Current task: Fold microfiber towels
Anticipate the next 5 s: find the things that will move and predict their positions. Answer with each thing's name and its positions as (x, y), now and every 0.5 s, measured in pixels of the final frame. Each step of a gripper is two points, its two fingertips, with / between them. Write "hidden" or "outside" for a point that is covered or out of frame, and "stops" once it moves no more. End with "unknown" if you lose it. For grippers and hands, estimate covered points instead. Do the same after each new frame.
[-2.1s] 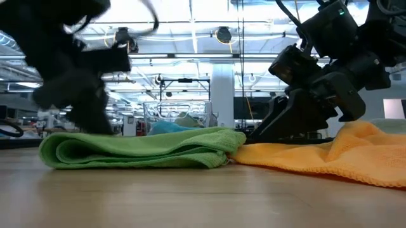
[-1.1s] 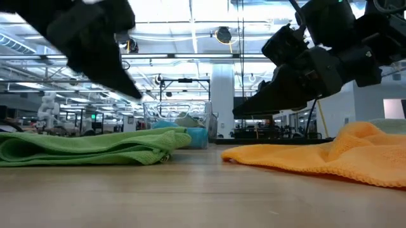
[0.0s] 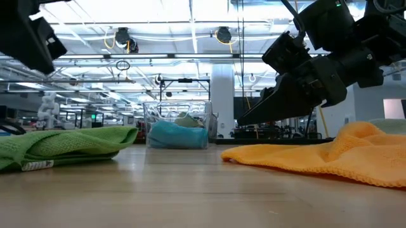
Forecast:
bright green towel: (54, 149) (54, 149) (54, 149) (69, 119) (72, 102) (71, 91) (73, 87) (101, 85) (130, 84) (130, 86) (144, 70)
robot's left gripper: (50, 72)/(46, 68) (18, 118)/outside (12, 169)/outside (61, 113)/(60, 113) (67, 66)/(66, 66) (50, 55)/(48, 54) (63, 45)/(62, 45) (84, 43)/(83, 42) (108, 55)/(105, 52) (149, 56)/(148, 56) (143, 21)/(143, 21)
robot's right gripper: (244, 121)/(239, 123) (243, 120)/(239, 123) (242, 118)/(238, 121) (231, 92)/(226, 99) (186, 100)/(185, 94) (122, 141)/(127, 114) (119, 127)/(124, 99) (126, 67)/(127, 66) (168, 57)/(168, 57) (168, 64)/(168, 64) (174, 34)/(174, 34)

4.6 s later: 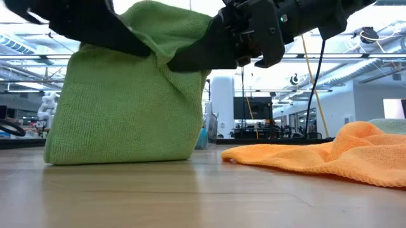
bright green towel: (130, 86) (148, 67) (146, 98) (143, 129) (140, 133) (136, 137) (136, 139) stops
robot's left gripper: (148, 51)/(147, 51) (143, 33)/(143, 33) (135, 93)/(133, 92) (142, 136)/(142, 136) (135, 146)/(135, 146) (135, 145)/(135, 145) (133, 143)/(135, 145) (132, 72)/(134, 66) (130, 108)/(116, 120) (116, 150)/(103, 171) (116, 148)/(115, 150)
robot's right gripper: (168, 65)/(168, 65) (176, 46)/(176, 46) (184, 94)/(183, 94) (186, 127)/(185, 127) (193, 91)/(188, 94) (196, 74)/(195, 75) (170, 122)/(170, 122) (170, 152)/(170, 152) (169, 151)/(169, 151) (169, 152)/(169, 152) (185, 98)/(184, 99)

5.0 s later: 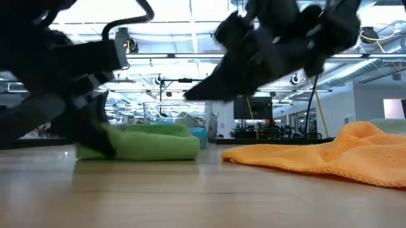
bright green towel: (136, 142) (179, 79) (195, 68) (195, 94) (191, 97) (185, 105) (180, 112) (180, 114) (179, 115) (178, 122) (177, 121)
robot's left gripper: (116, 148)/(115, 150) (164, 64)/(163, 65) (184, 59)/(184, 59) (185, 93)/(185, 94) (179, 90)/(179, 91) (176, 101)/(175, 102) (169, 107)/(167, 108) (170, 106)/(167, 104) (188, 85)/(188, 84) (186, 135)/(186, 135) (183, 101)/(184, 101)
robot's right gripper: (185, 98)/(184, 99) (250, 49)/(248, 50) (262, 64)/(261, 64) (261, 70)/(260, 70) (261, 70)/(260, 70) (264, 73)/(263, 74) stops

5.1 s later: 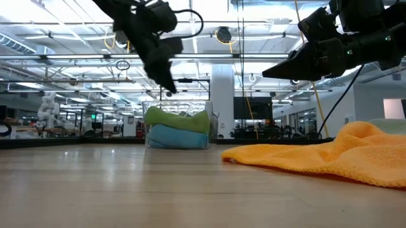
orange towel: (343, 156) (343, 156) (343, 156) (343, 156) (340, 158) (336, 162) (334, 162) (336, 159) (310, 143) (284, 149) (256, 156)
pale green towel: (392, 129) (392, 129) (392, 129) (392, 129) (392, 129) (392, 129) (392, 129) (392, 129) (389, 129) (377, 126) (381, 130)
blue towel: (178, 137) (172, 138) (170, 139) (172, 138) (172, 138) (172, 138) (172, 138) (172, 138) (172, 138) hidden hidden
robot's left gripper: (175, 95)/(175, 95) (159, 121)/(159, 121) (159, 122)/(159, 122) (170, 63)/(171, 63) (212, 49)/(213, 48) (214, 56)/(218, 51) (208, 147)/(222, 144) (217, 159)/(219, 160) (184, 103)/(184, 104) (124, 107)/(124, 108) (105, 108)/(105, 108)
robot's right gripper: (264, 74)/(263, 74) (264, 75)/(263, 75) (264, 75)/(263, 75) (286, 93)/(283, 96) (366, 87)/(340, 100) (384, 202)/(340, 189) (369, 188)/(333, 179) (351, 122)/(321, 123) (268, 80)/(263, 82) (263, 118)/(257, 118) (354, 160)/(332, 163)

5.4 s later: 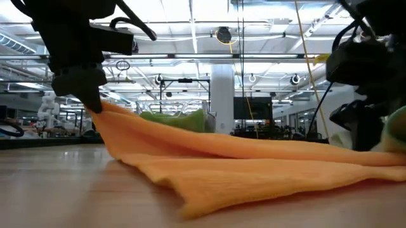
orange towel: (233, 161) (191, 152) (174, 150) (172, 151) (169, 148) (168, 143) (167, 138) (166, 111) (167, 98) stops
pale green towel: (387, 134) (382, 135) (373, 144) (371, 147) (371, 147) (372, 146) (372, 145) (371, 145) (368, 146) stops
robot's left gripper: (98, 109)/(98, 110) (67, 93)/(67, 94) (78, 105)/(80, 109) (56, 108)/(50, 118) (51, 92)/(15, 91) (95, 159)/(49, 182) (93, 153)/(91, 154) (134, 26)/(134, 26) (144, 3)/(143, 3) outside (152, 3)/(152, 2)
robot's right gripper: (391, 155)/(364, 162) (405, 152)/(377, 156) (362, 127)/(342, 130) (351, 74)/(320, 83) (377, 133)/(340, 132) outside/(394, 168) outside/(399, 119) (396, 76)/(349, 83) (340, 107)/(310, 106) (307, 138)/(288, 137) (351, 119)/(311, 130)

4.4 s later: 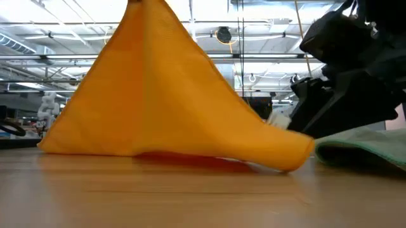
orange towel: (168, 98) (167, 98) (162, 100) (161, 100) (162, 99) (163, 99) (173, 96) (183, 88) (193, 80) (233, 54) (224, 72)
robot's left gripper: outside (149, 1)/(149, 1) (158, 11)/(159, 11) (163, 6)/(163, 6) (164, 5)/(164, 5) (166, 3)/(166, 3) outside outside outside outside outside
robot's right gripper: (304, 136)/(287, 133) (335, 119)/(301, 129) (325, 122)/(291, 127) (280, 123)/(266, 133) (267, 149)/(253, 157) (264, 143)/(252, 150) (271, 75)/(270, 75) outside outside outside outside

